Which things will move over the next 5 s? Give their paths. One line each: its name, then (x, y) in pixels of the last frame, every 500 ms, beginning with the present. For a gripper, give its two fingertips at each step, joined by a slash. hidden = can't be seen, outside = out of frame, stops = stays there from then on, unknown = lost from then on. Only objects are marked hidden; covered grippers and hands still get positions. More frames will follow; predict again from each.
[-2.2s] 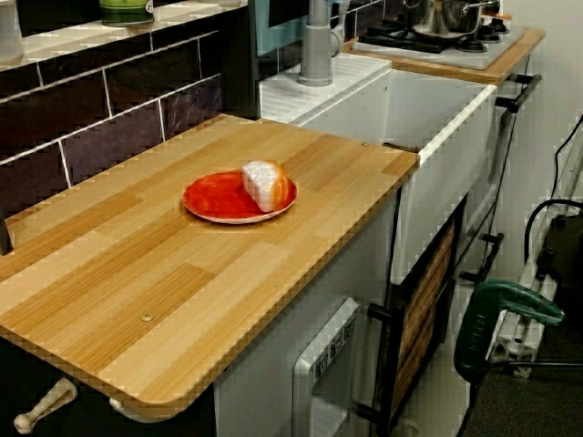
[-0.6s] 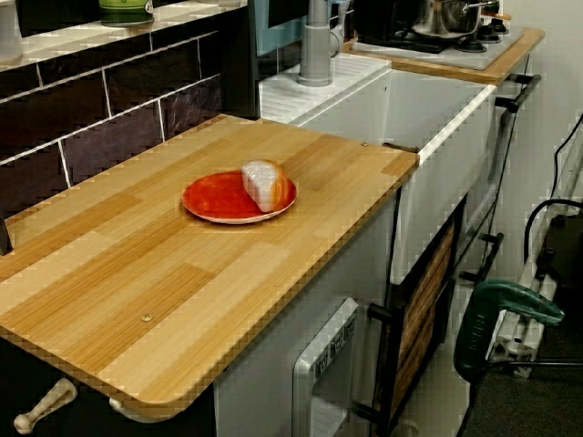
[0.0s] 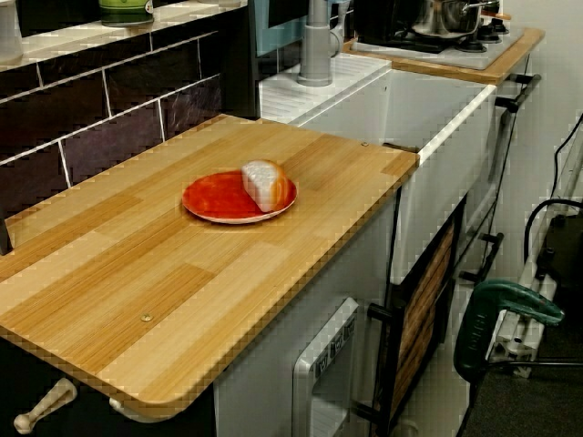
black robot gripper: (367, 36)/(407, 25) (339, 96)/(382, 82) (310, 136)/(357, 124) (280, 146)/(333, 141) (251, 157)/(309, 158) (253, 161)/(310, 160) (253, 169)/(307, 168) (251, 176)/(301, 173) (249, 182)/(295, 179) (247, 184)/(289, 179) (245, 168)/(282, 160)

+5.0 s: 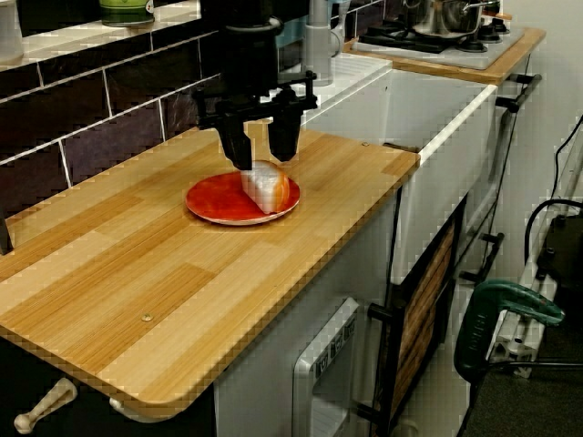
black robot gripper: (245, 168)/(282, 160) (246, 172)/(292, 162) (247, 176)/(302, 163) (261, 180)/(311, 173) (266, 182)/(313, 179) (256, 182)/(304, 179) (245, 181)/(296, 180) (244, 186)/(294, 184) (249, 193)/(298, 190) (254, 203)/(296, 199) (251, 201)/(292, 194)

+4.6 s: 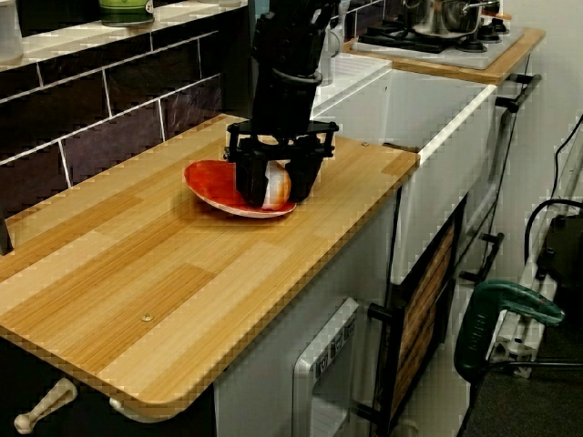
toy salmon sushi: (270, 184) (263, 178) (257, 167) (252, 155) (249, 154) (255, 172) (289, 166) (323, 152) (332, 140) (318, 145) (316, 147)
red plate: (240, 189) (234, 199) stops
black robot gripper: (255, 205)/(295, 200) (250, 200)/(291, 192) (246, 190)/(289, 178) (242, 180)/(286, 163) (239, 178)/(284, 157) (246, 195)/(289, 170) (282, 188)/(322, 163) (317, 174)/(355, 146) (328, 163)/(363, 130) (315, 168)/(347, 134) (313, 169)/(344, 135)

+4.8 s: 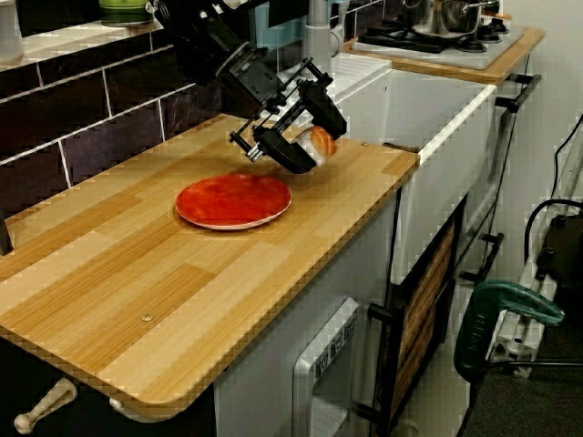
toy salmon sushi: (310, 147) (325, 145) (340, 144) (356, 142) (362, 143) (365, 145) (369, 147) (352, 144) (345, 147) (354, 158) (355, 163)
black robot gripper: (307, 170)/(338, 136) (322, 167)/(352, 133) (337, 165)/(367, 131) (351, 162)/(382, 129) (357, 163)/(386, 130) (361, 166)/(389, 131) (365, 168)/(391, 133) (349, 165)/(373, 128) (338, 165)/(363, 127) (337, 170)/(363, 132) (341, 168)/(370, 131)

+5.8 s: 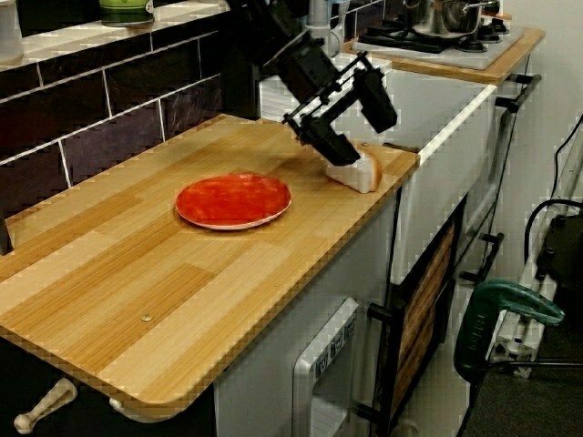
black robot gripper: (351, 162)/(386, 127) (352, 179)/(388, 154) (352, 191)/(387, 172) (349, 196)/(383, 177) (354, 191)/(388, 174) (360, 184)/(395, 168) (374, 172)/(410, 157) (399, 152)/(436, 139) (381, 153)/(419, 139) (353, 159)/(390, 143) (347, 157)/(384, 140)

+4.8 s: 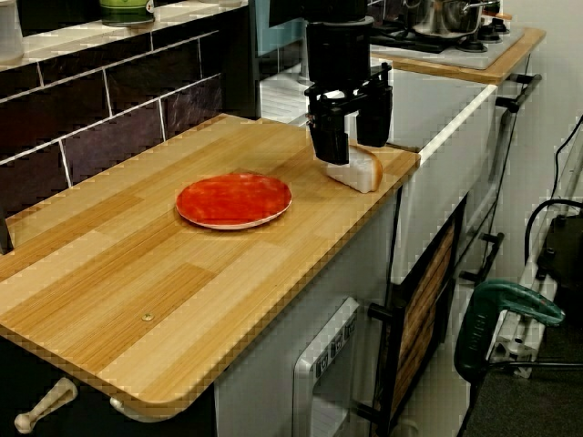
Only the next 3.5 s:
toy salmon sushi: (354, 168) (354, 168) (354, 168) (354, 168) (328, 152) (295, 132) (272, 157) (250, 192)
black robot gripper: (335, 163)/(373, 146) (357, 153)/(394, 136) (352, 165)/(388, 149) (346, 177)/(382, 161) (321, 164)/(355, 148) (290, 144)/(322, 128) (270, 169)/(304, 151) (251, 206)/(289, 184)

